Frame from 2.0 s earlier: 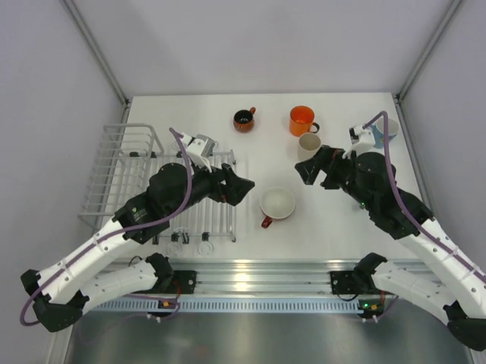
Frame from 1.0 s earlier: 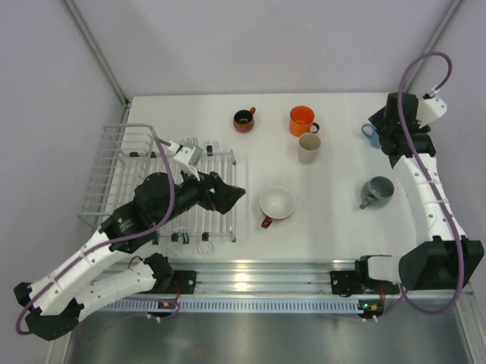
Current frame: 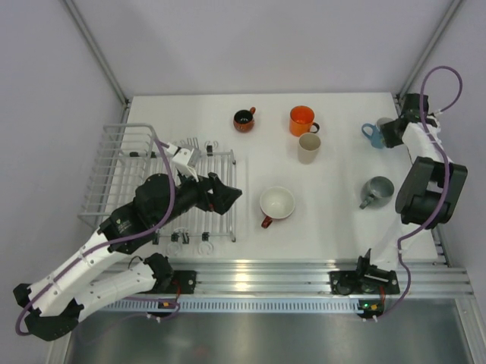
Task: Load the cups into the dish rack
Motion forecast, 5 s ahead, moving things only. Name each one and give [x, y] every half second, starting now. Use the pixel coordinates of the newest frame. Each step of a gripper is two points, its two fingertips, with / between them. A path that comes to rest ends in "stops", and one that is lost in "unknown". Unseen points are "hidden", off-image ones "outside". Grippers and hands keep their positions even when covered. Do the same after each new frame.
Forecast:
blue floral mug: [379, 133] [379, 133] [378, 133] [375, 131] [371, 118] [340, 118] [320, 121] [301, 129] [291, 133] [280, 136] [242, 140]
robot's left gripper: [217, 182]/[240, 191] [219, 183]/[242, 191] [222, 183]/[246, 191] [223, 183]/[246, 190] [236, 182]/[259, 188] [262, 176]/[281, 181] [276, 159]/[291, 166] [288, 142]/[295, 147] [291, 150]/[292, 150] [289, 155]/[290, 155] [257, 153]/[261, 153]
robot's right gripper: [382, 135]/[384, 142] [389, 128]/[391, 137] [386, 138]/[386, 141] [384, 145]/[384, 145] [381, 126]/[382, 126] [350, 125]/[350, 125] [331, 122]/[332, 122] [311, 128]/[311, 128] [301, 131]/[301, 131] [298, 136]/[298, 136] [298, 145]/[307, 148]

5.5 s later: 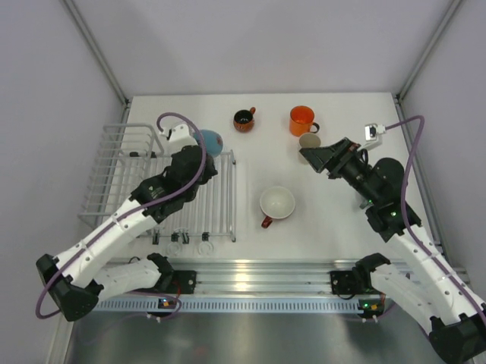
blue floral mug: [207, 144] hidden hidden hidden hidden hidden [171, 201] [170, 202] [164, 207] [159, 212] [158, 212]
robot's left gripper: [206, 160]/[211, 158] [179, 190]/[183, 187] [177, 206]/[180, 203] [171, 212]/[174, 208] [167, 215]/[174, 206] [169, 201]/[180, 194] [168, 189]/[181, 183] [182, 181]/[182, 181] [168, 193]/[168, 193] [162, 195]/[162, 195] [168, 201]/[168, 201]
robot's right gripper: [302, 149]/[314, 152] [301, 149]/[314, 152] [301, 149]/[315, 152] [302, 150]/[315, 153] [302, 151]/[316, 154] [303, 150]/[317, 154] [303, 152]/[318, 156] [307, 154]/[322, 156] [312, 154]/[329, 156] [314, 155]/[332, 157] [319, 157]/[337, 157]

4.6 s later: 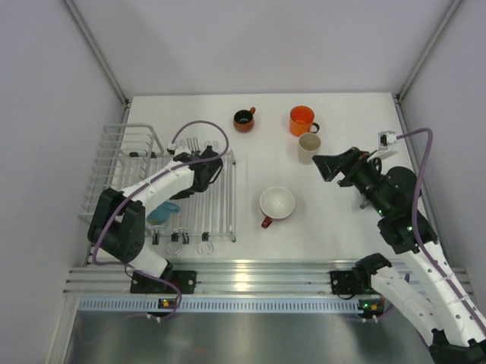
robot's left gripper: [167, 195]/[167, 195] [165, 201]/[165, 201] [164, 195]/[164, 195] [181, 202]/[181, 202] [181, 211]/[181, 211] [172, 210]/[172, 210] [172, 202]/[172, 202] [185, 188]/[185, 188] [162, 204]/[162, 204] [154, 206]/[154, 206] [188, 189]/[188, 189]
robot's right gripper: [314, 156]/[332, 157] [320, 157]/[339, 157] [321, 157]/[341, 158] [319, 156]/[338, 159] [322, 157]/[342, 159] [328, 159]/[349, 162] [326, 159]/[347, 162] [314, 155]/[335, 160] [313, 153]/[334, 156] stops

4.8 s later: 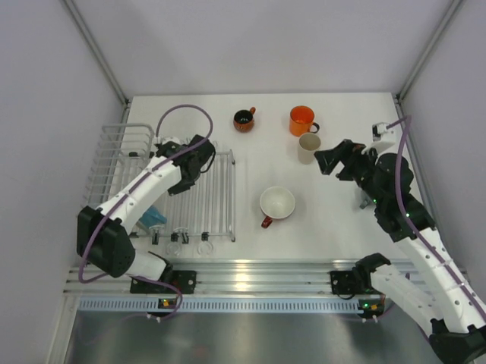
red floral cup with white interior: [277, 204] [277, 204] [277, 204] [277, 204] [277, 204] [277, 204] [277, 204] [275, 193] [289, 148] [295, 124] [289, 129]
robot's left gripper: [171, 191]/[171, 191] [204, 181]/[228, 178] [224, 179]/[247, 180] [229, 178]/[250, 182] [227, 178]/[248, 181] [225, 181]/[246, 181] [226, 182]/[246, 181] [226, 182]/[245, 181] [246, 153]/[261, 152] [273, 154]/[278, 146] [276, 154]/[278, 146]
robot's right gripper: [316, 152]/[338, 154] [311, 151]/[334, 154] [319, 134]/[332, 136] [318, 136]/[328, 138] [299, 167]/[313, 167] [288, 197]/[301, 198] [287, 204]/[296, 204] [287, 198]/[287, 198] [304, 148]/[304, 149] [308, 122]/[308, 122] [300, 126]/[301, 126]

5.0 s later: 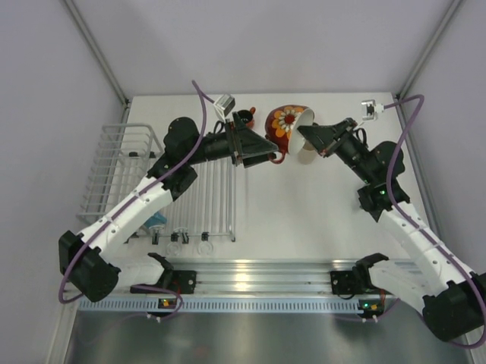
red floral cup with white interior: [289, 130] [283, 131] [276, 139] [214, 153] hidden hidden hidden hidden [163, 171] stops
robot's left gripper: [276, 154]/[277, 146] [276, 154]/[276, 152] [269, 158]/[271, 156] [210, 170]/[214, 168] [187, 180]/[192, 177] [184, 184]/[188, 182] [175, 186]/[178, 183] [175, 185]/[178, 182] [172, 182]/[175, 178] [167, 178]/[171, 175] [161, 174]/[173, 166]
robot's right gripper: [300, 126]/[300, 126] [293, 128]/[293, 128] [290, 142]/[298, 140] [301, 158]/[311, 154] [303, 160]/[314, 156] [302, 160]/[314, 157] [303, 162]/[316, 159] [305, 163]/[319, 159] [307, 163]/[321, 159] stops

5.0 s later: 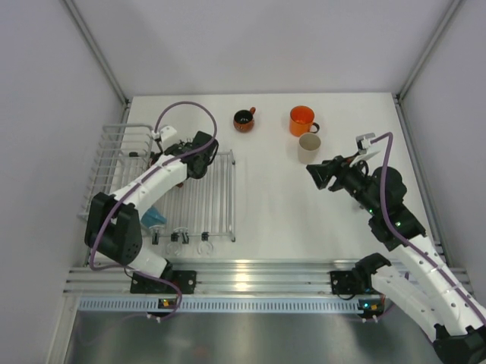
red floral cup with white interior: [163, 171] [163, 171] [162, 171] [157, 171] [155, 171] [153, 171] [152, 171] stops
robot's left gripper: [161, 174]/[173, 166] [193, 161]/[193, 161] [180, 167]/[180, 167] [169, 167]/[169, 167] [165, 168]/[165, 168] [168, 167]/[168, 167] [171, 183]/[171, 183] [162, 182]/[162, 182] [212, 166]/[212, 166] [237, 161]/[261, 163] [237, 164]/[258, 170]
robot's right gripper: [308, 165]/[323, 161] [310, 166]/[324, 162] [316, 166]/[331, 162] [317, 167]/[333, 163] [318, 167]/[334, 163] [317, 167]/[333, 163] [318, 168]/[333, 164] [318, 169]/[334, 165] [315, 166]/[332, 164] [319, 161]/[337, 162] [358, 164]/[369, 169]

